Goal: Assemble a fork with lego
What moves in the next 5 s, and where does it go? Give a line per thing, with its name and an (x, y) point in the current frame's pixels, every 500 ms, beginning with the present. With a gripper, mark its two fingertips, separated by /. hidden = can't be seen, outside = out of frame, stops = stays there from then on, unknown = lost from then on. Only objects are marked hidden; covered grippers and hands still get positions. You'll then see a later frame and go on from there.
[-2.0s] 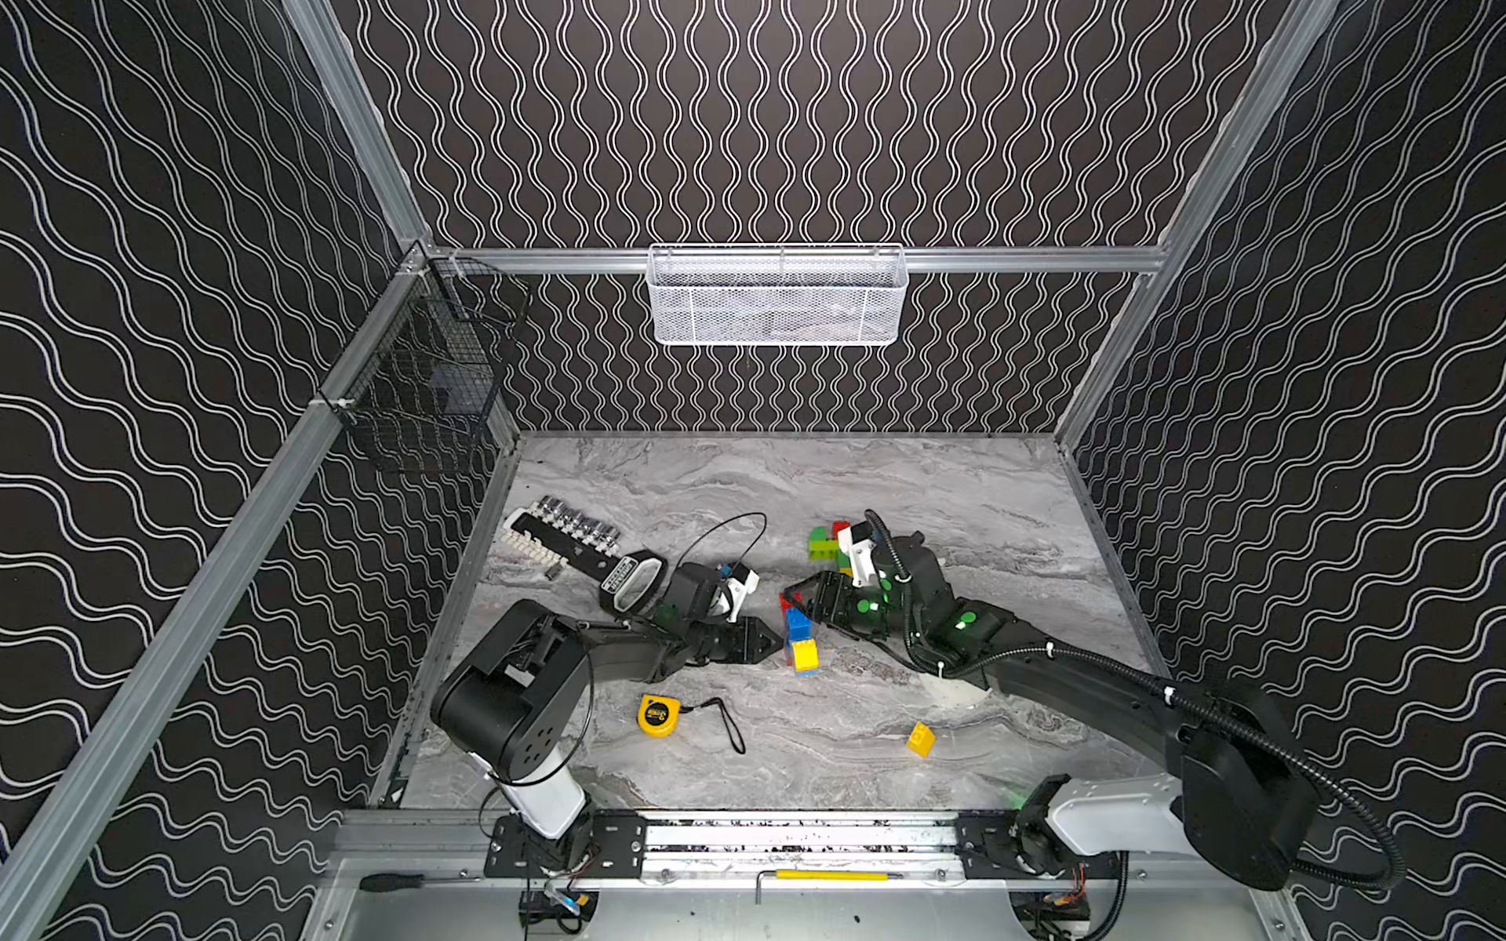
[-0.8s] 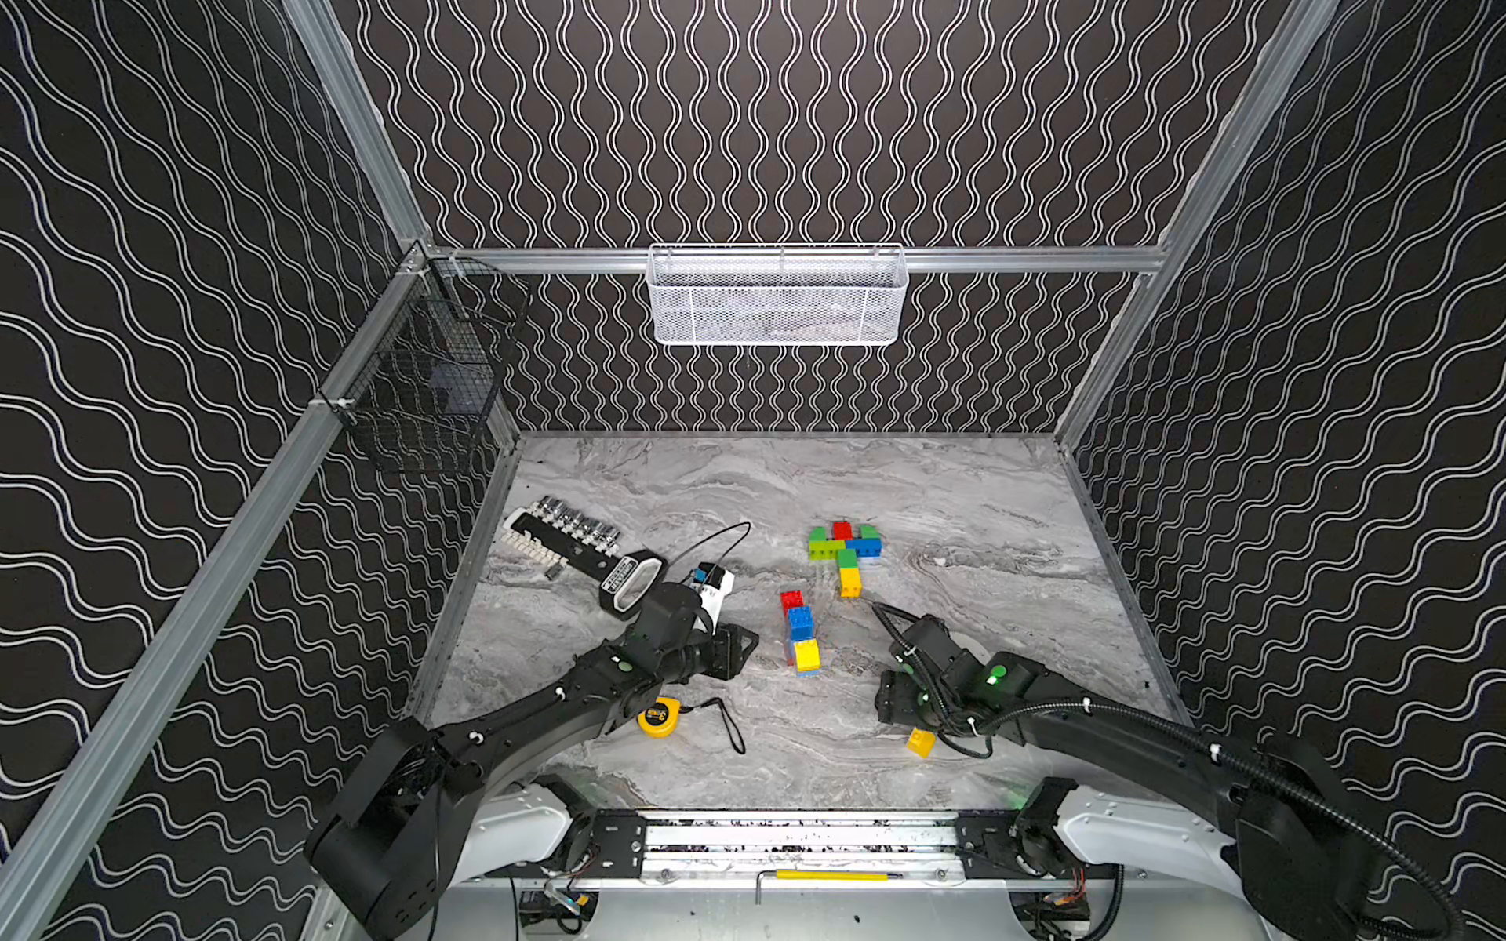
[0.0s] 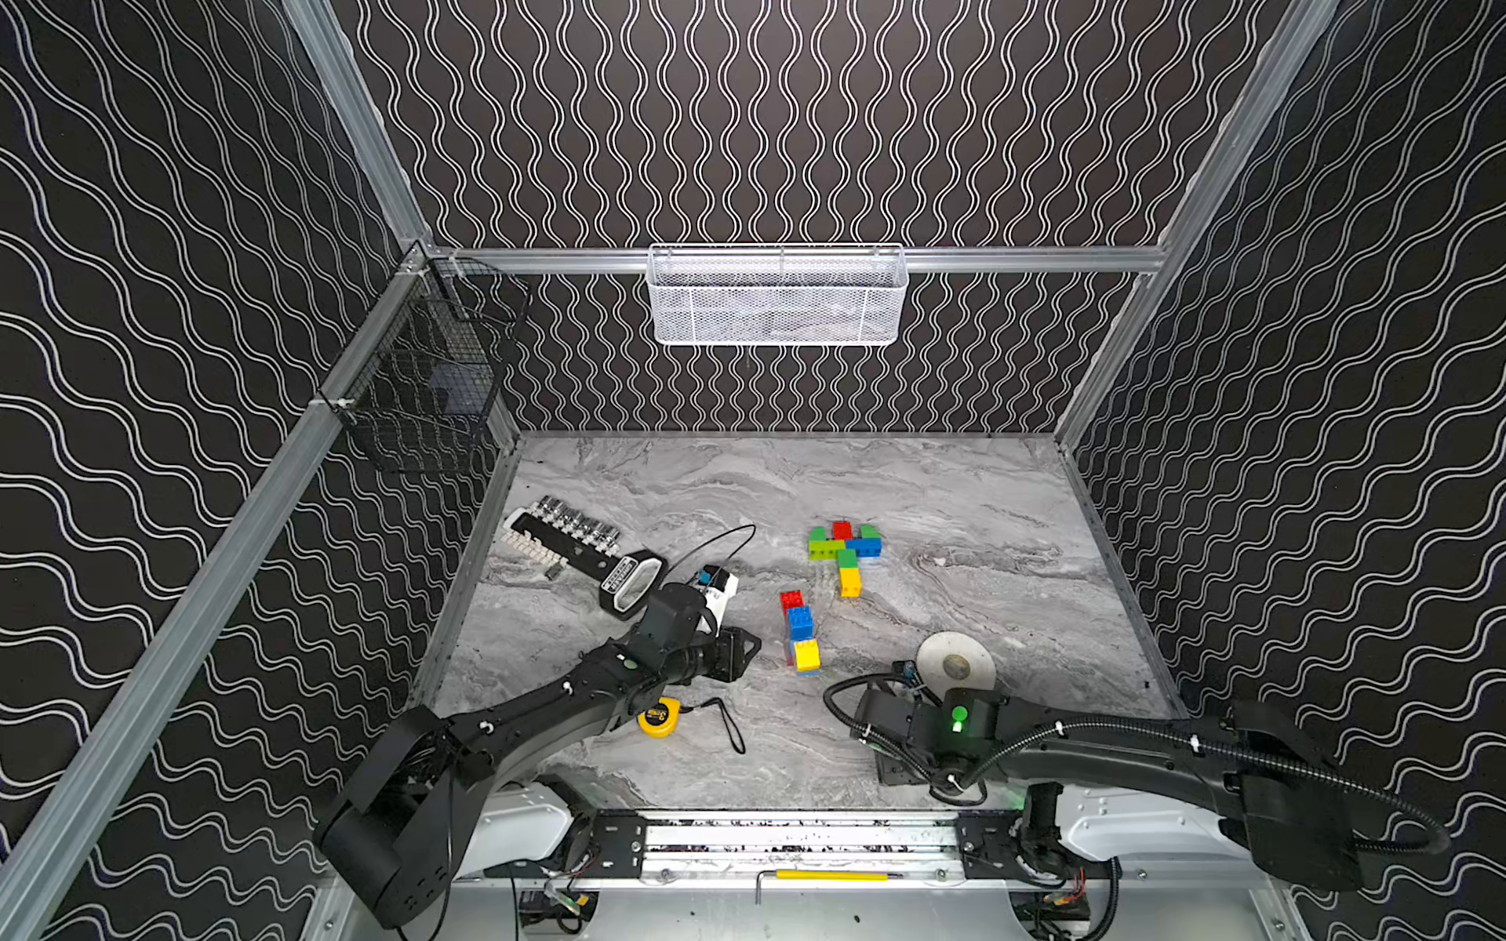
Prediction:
robot's left gripper: (743, 640)/(761, 644) (745, 639)/(763, 643) (745, 639)/(764, 643) (747, 634)/(766, 638) (743, 626)/(761, 630) (756, 612)/(771, 614) (772, 603)/(786, 604) (776, 596)/(792, 596) (681, 603)/(731, 606) (721, 673)/(772, 701) (742, 653)/(792, 679)
robot's right gripper: (882, 760)/(922, 757) (890, 759)/(919, 757) (892, 762)/(916, 759) (893, 749)/(913, 748) (878, 722)/(898, 722) (842, 670)/(861, 667) (805, 669)/(823, 663) (798, 668)/(815, 662) (886, 600)/(904, 603) (890, 583)/(908, 586) (897, 595)/(914, 599)

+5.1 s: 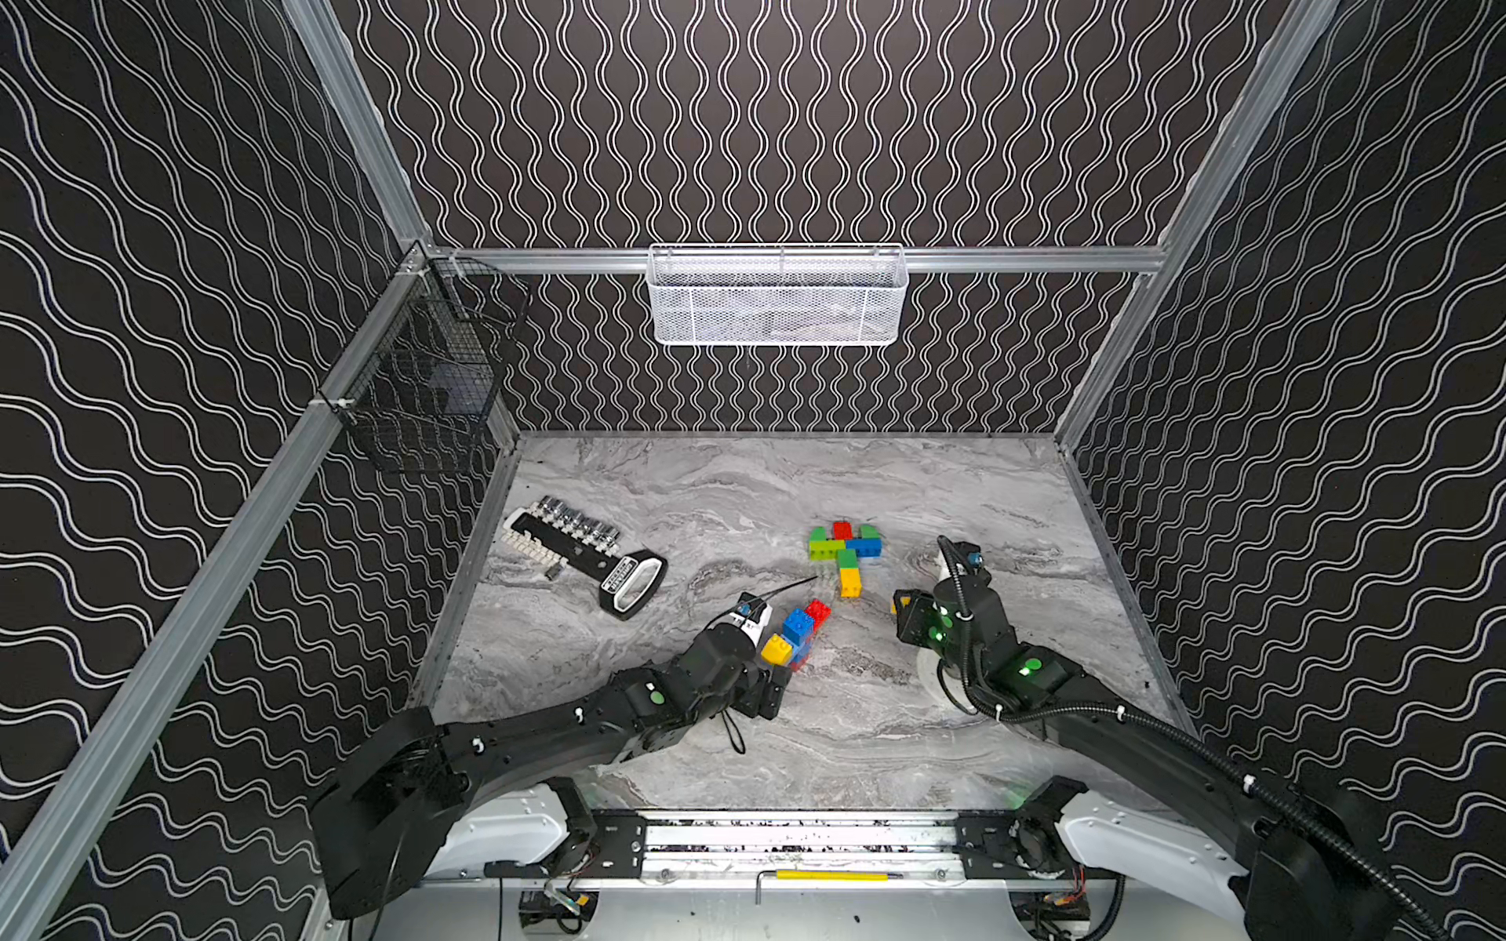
small yellow lego brick: (906, 607) (908, 609) (899, 612) (874, 618) (845, 630) (857, 629) (859, 630) (851, 635) (842, 640) hidden hidden
robot's left gripper: (741, 650)/(790, 674) (708, 632)/(755, 643) (705, 619)/(750, 626) (695, 609)/(738, 612) (759, 599)/(773, 605) (785, 604)/(792, 607) (779, 611)/(790, 616) stops
robot's right gripper: (897, 594)/(915, 599) (899, 595)/(917, 600) (891, 598)/(908, 600) (863, 600)/(878, 595) (833, 635)/(849, 624) (848, 632)/(865, 623) (849, 633)/(867, 623) (841, 639)/(858, 629) (820, 651)/(835, 638) (803, 656)/(817, 643) (801, 656)/(816, 643)

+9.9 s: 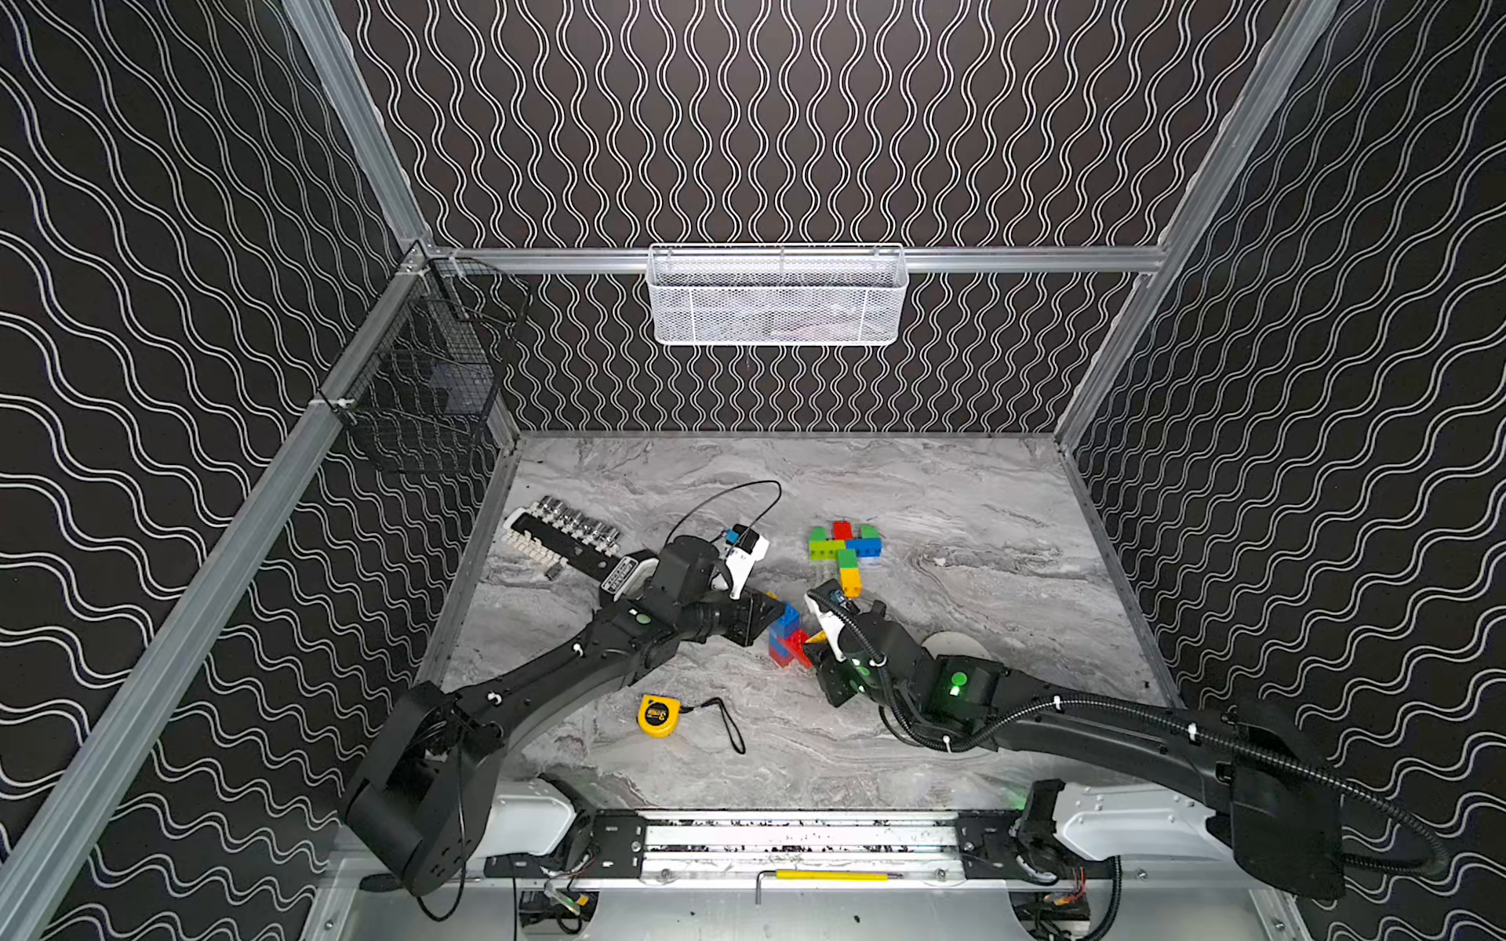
robot's right gripper: (805, 648)/(822, 637) (801, 647)/(818, 635) (799, 646)/(815, 634) (798, 648)/(814, 636) (796, 649)/(811, 636) (795, 649)/(810, 636) (794, 650)/(809, 637) (793, 650)/(809, 637) (792, 650)/(808, 638) (782, 642)/(828, 608) (808, 618)/(857, 596)

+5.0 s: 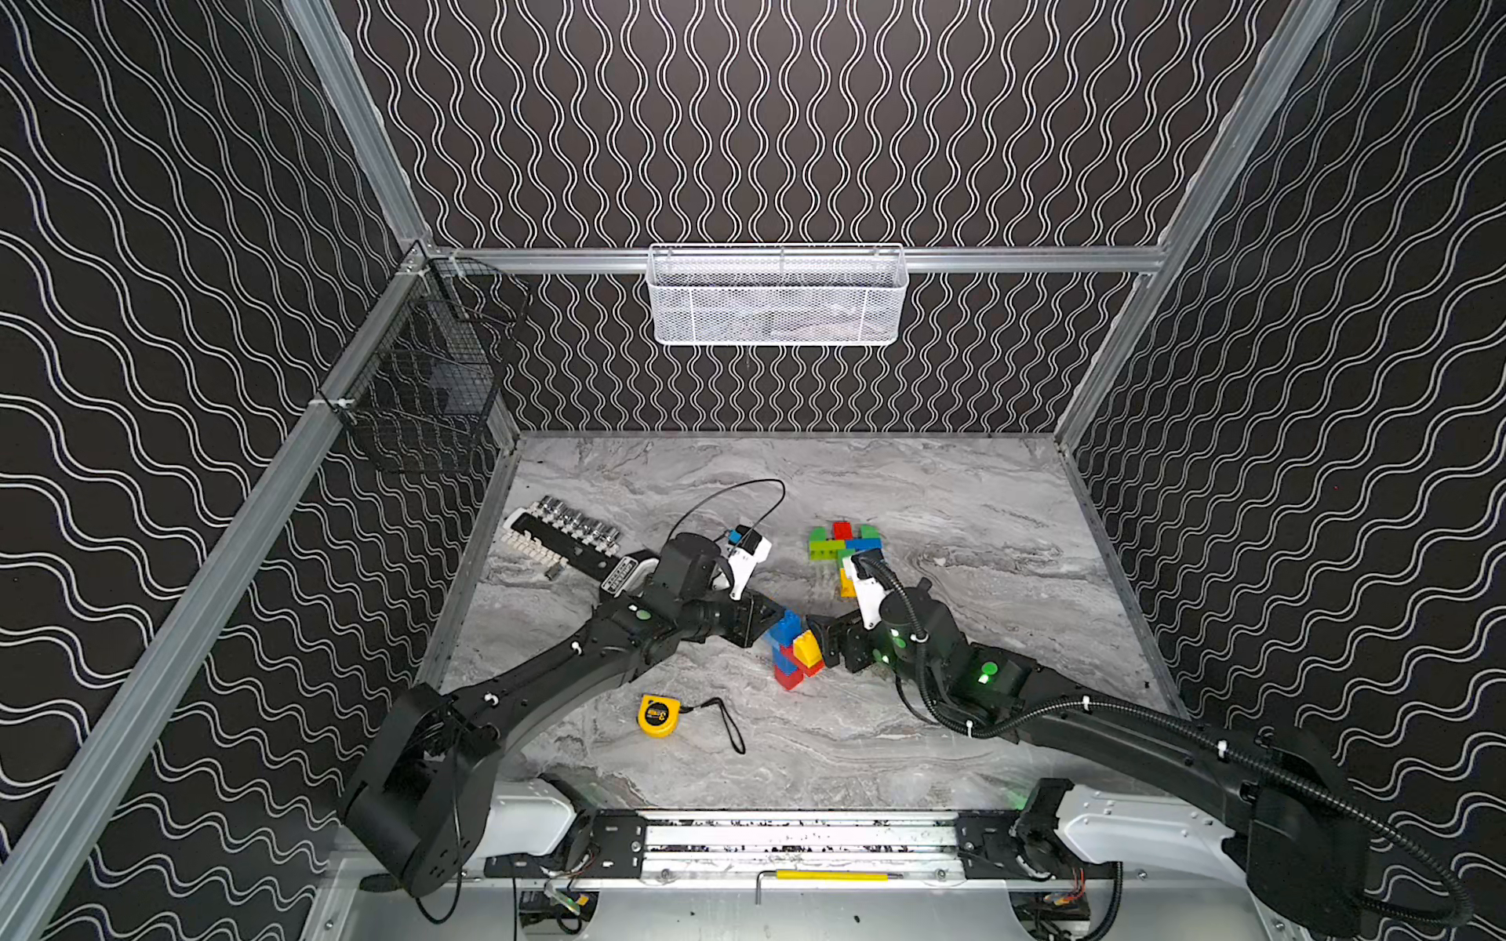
small yellow lego brick: (807, 649) (802, 666) (786, 685) (772, 694) (763, 690) (767, 682) (770, 684) (784, 695) (806, 699) (814, 679) (812, 680)
robot's left gripper: (777, 609)/(784, 612) (783, 616)/(790, 620) (786, 621)/(796, 626) (786, 618)/(800, 627) (757, 618)/(768, 622) (753, 634)/(763, 637) (762, 628)/(771, 632) (765, 652)/(775, 657) (777, 668)/(786, 674) stops
robot's right gripper: (808, 618)/(857, 596) (811, 619)/(860, 598) (817, 624)/(866, 603) (831, 634)/(878, 619) (827, 679)/(863, 668) (800, 677)/(839, 667) (817, 673)/(849, 677) (817, 646)/(852, 664) (801, 653)/(832, 674) (808, 639)/(835, 650) (819, 631)/(847, 638)

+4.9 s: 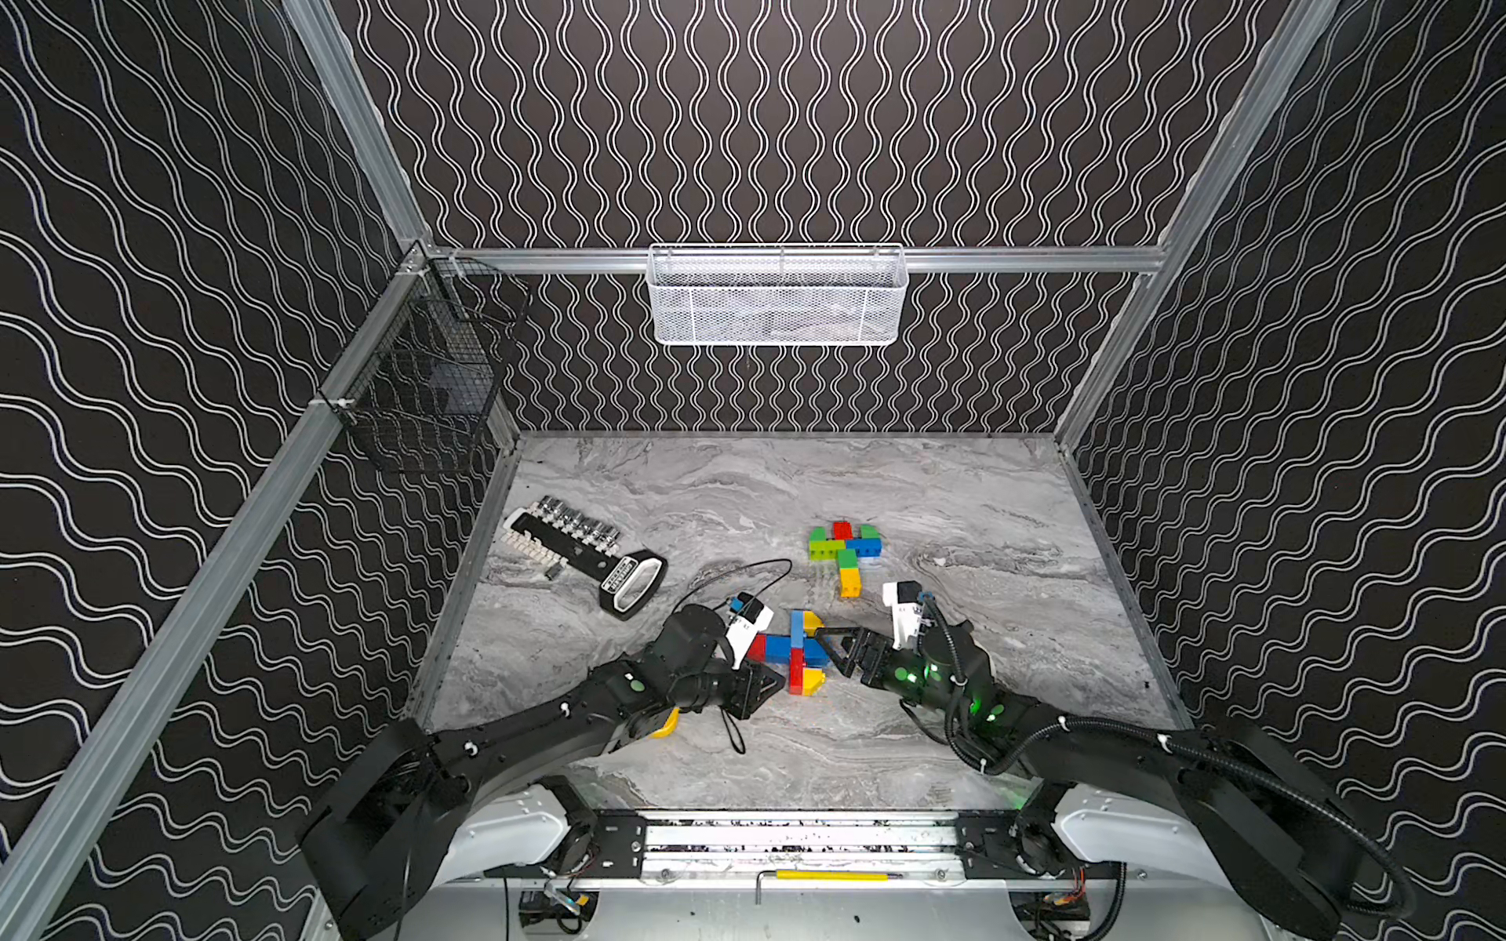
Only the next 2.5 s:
small yellow lego brick: (812, 680) hidden hidden (847, 619) stops
robot's left gripper: (776, 678)/(785, 683) (732, 605)/(754, 607) (745, 615)/(761, 617) (733, 643)/(754, 647) (660, 584)/(719, 585) (557, 573)/(617, 571)
robot's right gripper: (817, 633)/(842, 641) (798, 686)/(848, 678) (788, 680)/(843, 677) (837, 646)/(890, 654) (871, 624)/(924, 634) (977, 568)/(1038, 584)

